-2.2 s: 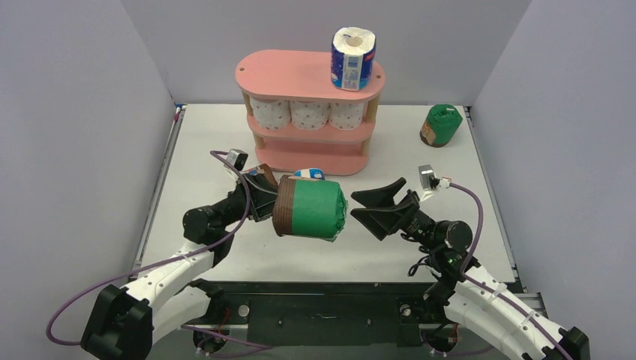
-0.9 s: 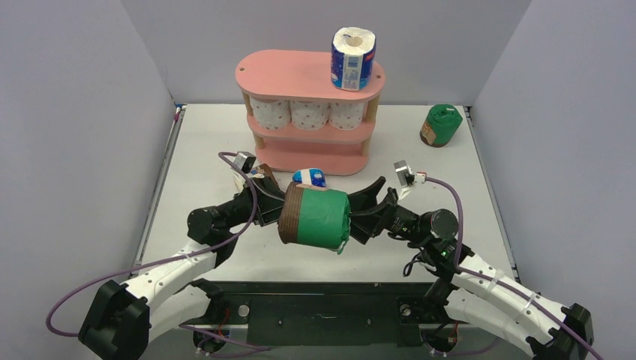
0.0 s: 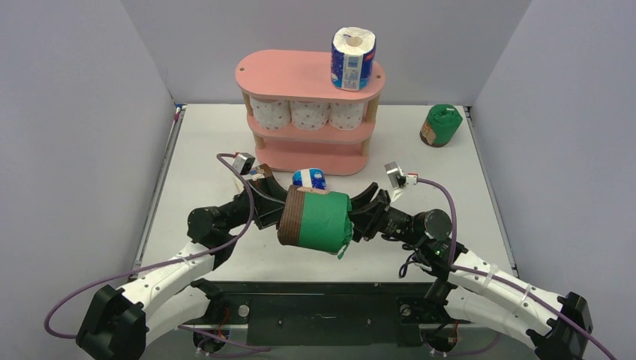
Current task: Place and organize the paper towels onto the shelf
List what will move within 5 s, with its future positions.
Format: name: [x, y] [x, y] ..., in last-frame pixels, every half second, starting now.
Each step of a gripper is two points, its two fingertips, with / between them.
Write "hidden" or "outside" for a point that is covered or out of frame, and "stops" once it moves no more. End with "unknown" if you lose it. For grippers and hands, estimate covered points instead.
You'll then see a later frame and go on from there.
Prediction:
green and brown wrapped paper roll: [315, 220] [324, 222] [344, 217] [353, 213] [362, 209] [366, 208] [365, 212] stops
robot's left gripper: [311, 203]/[300, 208] [293, 188]/[286, 193] [274, 182]/[277, 172] [260, 200]/[274, 183] [262, 217]/[276, 201] [263, 222]/[278, 206] [264, 228]/[279, 211] stops
robot's right gripper: [324, 217]/[325, 209] [339, 219]/[340, 211] [357, 214]/[362, 207] [382, 199]/[391, 198] [380, 198]/[390, 196] [374, 205]/[383, 203] [365, 206]/[381, 202] [371, 196]/[391, 193] [389, 190]/[403, 197] [372, 194]/[384, 200] [370, 204]/[381, 209]

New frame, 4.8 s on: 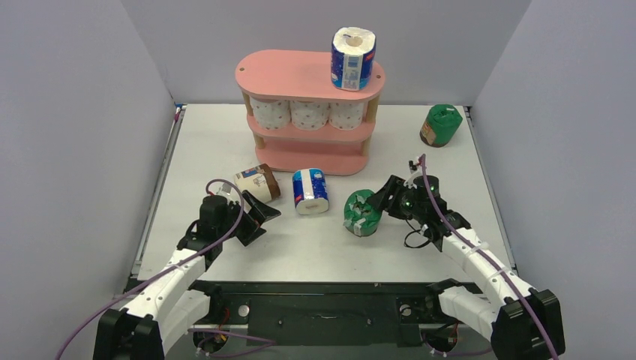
green and brown wrapped paper roll: [363, 213] [363, 213] [361, 213] [362, 212] [367, 197] [366, 171] [359, 160] [353, 158] stops
robot's right gripper: [368, 200]/[380, 204] [370, 205]/[382, 210] [367, 209]/[379, 213] [368, 209]/[378, 213] [383, 191]/[391, 195] [376, 168]/[383, 173] [369, 156]/[376, 161] [364, 152]/[371, 157] [359, 150]/[366, 155] [358, 150]/[373, 161] [359, 145]/[375, 158]

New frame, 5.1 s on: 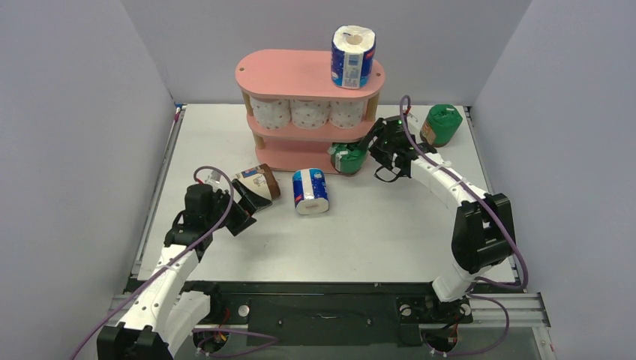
robot's left gripper: [255, 219]/[270, 202] [247, 205]/[264, 188] [250, 209]/[266, 191] [252, 219]/[268, 200] stops
robot's right gripper: [359, 144]/[376, 158] [365, 145]/[381, 157] [360, 170]/[378, 173] [354, 175]/[373, 180] [350, 161]/[365, 166] [347, 158]/[360, 162] [356, 164]/[368, 168] [363, 160]/[365, 161] [357, 159]/[358, 159] stops

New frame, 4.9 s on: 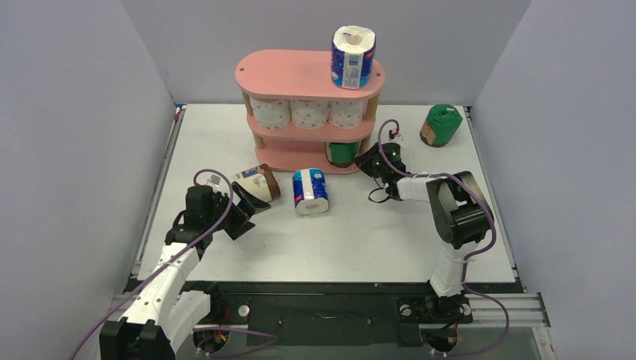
cream and brown wrapped paper roll: [257, 186] [257, 186] [257, 186] [257, 186] [257, 186] [257, 186] [259, 186] [259, 187] [259, 187] [269, 199] [283, 218]
robot's left gripper: [254, 224]/[269, 205] [253, 223]/[269, 205] [245, 218]/[263, 202] [233, 212]/[251, 194] [231, 202]/[246, 182] [237, 196]/[250, 177] [245, 192]/[255, 177] [251, 187]/[255, 180] [244, 183]/[249, 178] [269, 193]/[278, 192] [283, 212]/[292, 215]
robot's right gripper: [355, 159]/[356, 160] [362, 156]/[370, 161] [378, 188]/[394, 195] [378, 206]/[395, 211] [372, 210]/[388, 213] stops

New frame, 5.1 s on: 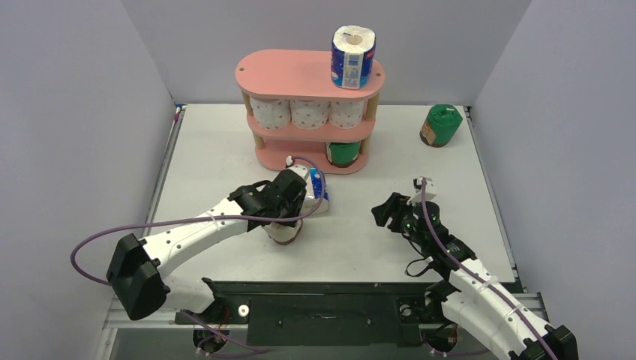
cream and brown wrapped paper roll: [284, 220] [286, 222] [289, 224] [291, 226] [291, 226] [291, 226] [291, 226] [292, 226] [279, 219] [263, 206] [262, 178]
robot's left gripper: [285, 214]/[294, 217] [287, 216]/[298, 220] [287, 216]/[302, 222] [271, 199]/[303, 207] [239, 205]/[265, 194] [264, 212]/[282, 206] [272, 216]/[288, 213] [276, 218]/[288, 216] [272, 218]/[281, 217] [243, 204]/[250, 202] [240, 176]/[246, 171]

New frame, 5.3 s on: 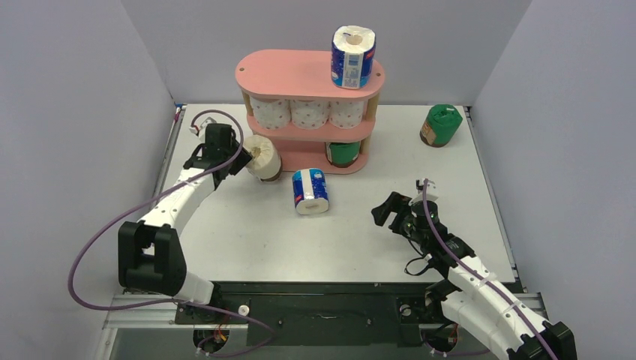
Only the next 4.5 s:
cream and brown wrapped paper roll: [261, 158] [265, 157] [269, 156] [275, 154] [283, 152] [288, 151] stops
robot's left gripper: [245, 161]/[250, 156] [249, 159]/[254, 154] [253, 157]/[258, 152] [258, 152]/[263, 147] [266, 151]/[271, 147] [275, 152]/[282, 145] [274, 155]/[285, 145] [265, 151]/[280, 138] [255, 168]/[271, 160] [263, 162]/[283, 157]

